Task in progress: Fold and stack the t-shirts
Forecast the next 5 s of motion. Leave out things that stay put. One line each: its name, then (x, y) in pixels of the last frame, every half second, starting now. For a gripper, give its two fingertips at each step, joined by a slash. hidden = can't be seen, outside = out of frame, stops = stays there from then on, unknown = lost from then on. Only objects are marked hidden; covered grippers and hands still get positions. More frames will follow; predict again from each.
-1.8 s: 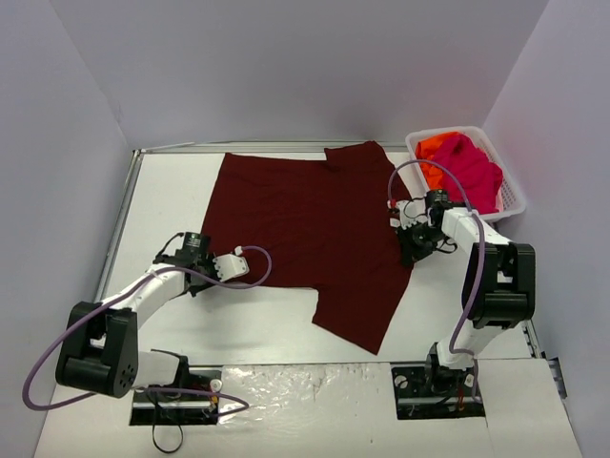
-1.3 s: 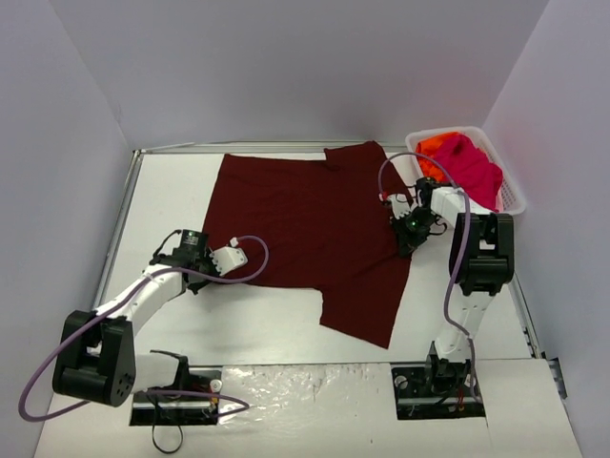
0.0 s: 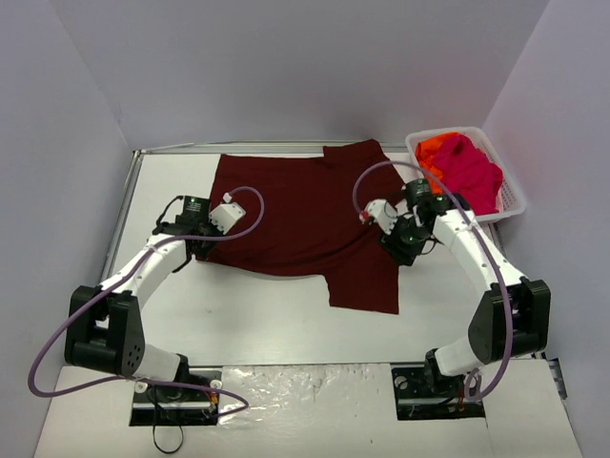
robot's left gripper: (203, 246)/(203, 246) (199, 248)/(199, 248) (198, 251)/(198, 251) (195, 248)/(195, 248) (195, 248)/(195, 248) (196, 248)/(196, 248) (200, 251)/(200, 251) (200, 273)/(200, 273) (196, 277)/(196, 277) (195, 251)/(195, 251) (199, 226)/(199, 226)
robot's right gripper: (397, 264)/(402, 255) (394, 306)/(395, 295) (391, 318)/(392, 306) (385, 324)/(386, 313) (382, 323)/(384, 314) (383, 314)/(383, 314) (378, 317)/(378, 317) (380, 315)/(380, 315) (379, 300)/(379, 300) (380, 252)/(380, 252) (366, 215)/(366, 215)

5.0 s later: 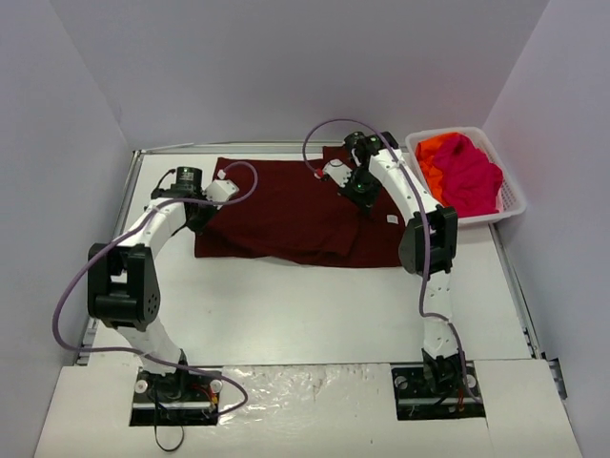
robot's left gripper: (200, 226)/(200, 226) (203, 229)/(203, 229) (197, 240)/(197, 240) (197, 254)/(197, 254) (197, 254)/(197, 254) (198, 244)/(198, 244) (203, 240)/(203, 240) (205, 235)/(205, 235) (203, 233)/(203, 233) (200, 234)/(202, 236) (191, 230)/(203, 244)
robot's right gripper: (366, 213)/(366, 213) (369, 207)/(369, 207) (378, 236)/(378, 236) (382, 242)/(382, 242) (375, 225)/(375, 225) (372, 212)/(372, 212) (368, 204)/(368, 204) (364, 202)/(364, 202) (361, 198)/(361, 198) (358, 199)/(358, 199) (355, 196)/(364, 188)

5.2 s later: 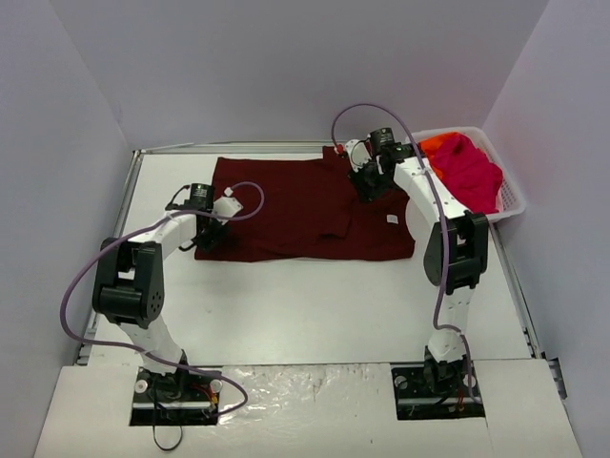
robot's left gripper: (190, 231)/(203, 245) (189, 237)/(203, 250) (189, 238)/(203, 251) (189, 240)/(203, 253) (189, 241)/(203, 254) (189, 241)/(204, 254) (189, 241)/(204, 254) (189, 241)/(203, 253) (188, 241)/(203, 253) (186, 244)/(201, 256) (185, 251)/(200, 263)
robot's right gripper: (362, 202)/(364, 200) (350, 239)/(350, 239) (339, 238)/(339, 238) (323, 191)/(323, 191) (346, 224)/(349, 222) (349, 229)/(355, 225) (339, 232)/(345, 229) (332, 224)/(337, 221) (317, 210)/(323, 205) (345, 202)/(353, 195) (385, 245)/(395, 239)

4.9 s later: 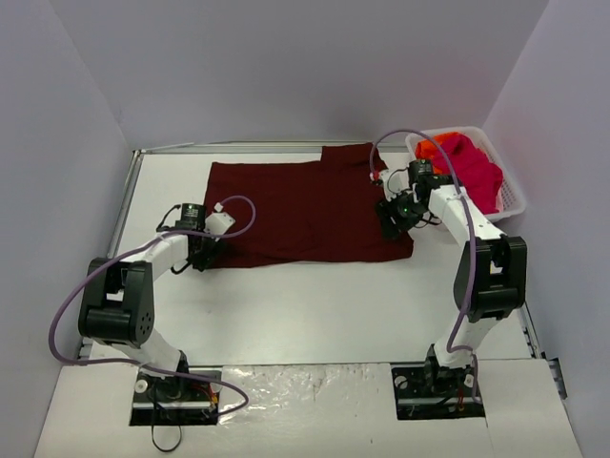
robot's left gripper: (185, 250)/(200, 263) (185, 251)/(200, 263) (185, 251)/(200, 263) (186, 252)/(199, 263) (185, 266)/(193, 274) (185, 266)/(193, 275) (196, 250)/(205, 257) (202, 256)/(208, 260) stops
robot's right gripper: (384, 238)/(393, 231) (398, 250)/(408, 245) (401, 258)/(409, 255) (409, 256)/(409, 256) (412, 252)/(414, 252) (409, 238)/(422, 232) (389, 196)/(396, 192) (355, 210)/(362, 206) (354, 209)/(361, 205) (359, 205)/(366, 200) (360, 205)/(364, 203)

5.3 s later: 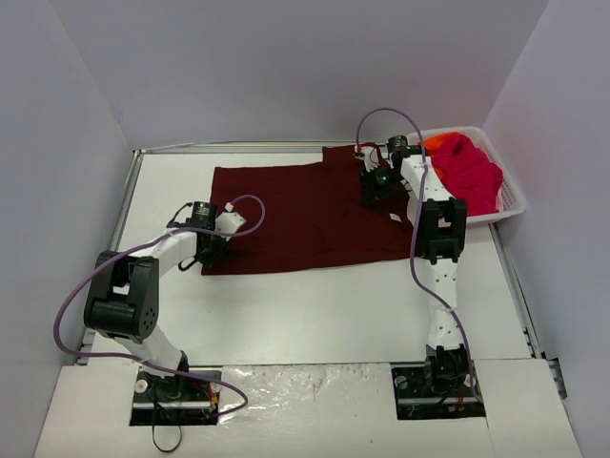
dark red t-shirt: (312, 213) (312, 212) (312, 211) (311, 210) (311, 210) (311, 209) (311, 209) (311, 209) (311, 213) (313, 228) (318, 246)
robot's left gripper: (202, 255)/(208, 260) (202, 255)/(208, 260) (202, 255)/(208, 260) (203, 255)/(208, 260) (203, 255)/(208, 260) (202, 253)/(209, 259) (203, 253)/(210, 259) (204, 253)/(210, 258) (202, 260)/(206, 264) (199, 280)/(202, 285) (193, 305)/(196, 311)
robot's right gripper: (360, 205)/(361, 205) (363, 204)/(363, 204) (365, 200)/(365, 200) (369, 193)/(369, 193) (370, 196)/(370, 196) (364, 189)/(377, 183) (391, 209)/(391, 209) (401, 244)/(401, 244) (404, 249)/(404, 249) (406, 267)/(406, 267) (408, 299)/(408, 299)

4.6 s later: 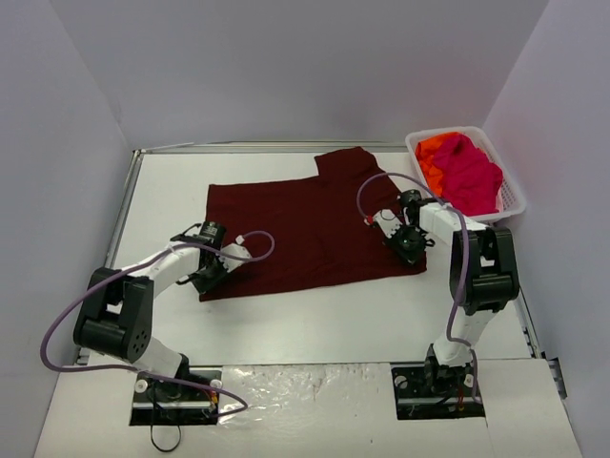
dark red t-shirt: (313, 230) (319, 249) (319, 251) stops
robot's left gripper: (198, 285)/(201, 290) (193, 307)/(195, 312) (196, 269)/(200, 277) (195, 220)/(204, 229) (212, 191)/(223, 194) (221, 193)/(229, 192) (233, 201)/(238, 201) (234, 202)/(234, 202) (230, 205)/(230, 205) (228, 209)/(228, 209) (230, 210)/(230, 210)
robot's right gripper: (405, 270)/(405, 270) (409, 306)/(409, 306) (397, 285)/(401, 279) (391, 221)/(399, 214) (378, 222)/(385, 217) (377, 228)/(384, 223) (377, 229)/(384, 225) (379, 224)/(385, 221) (379, 164)/(390, 158) (373, 171)/(391, 165) (369, 169)/(385, 166)

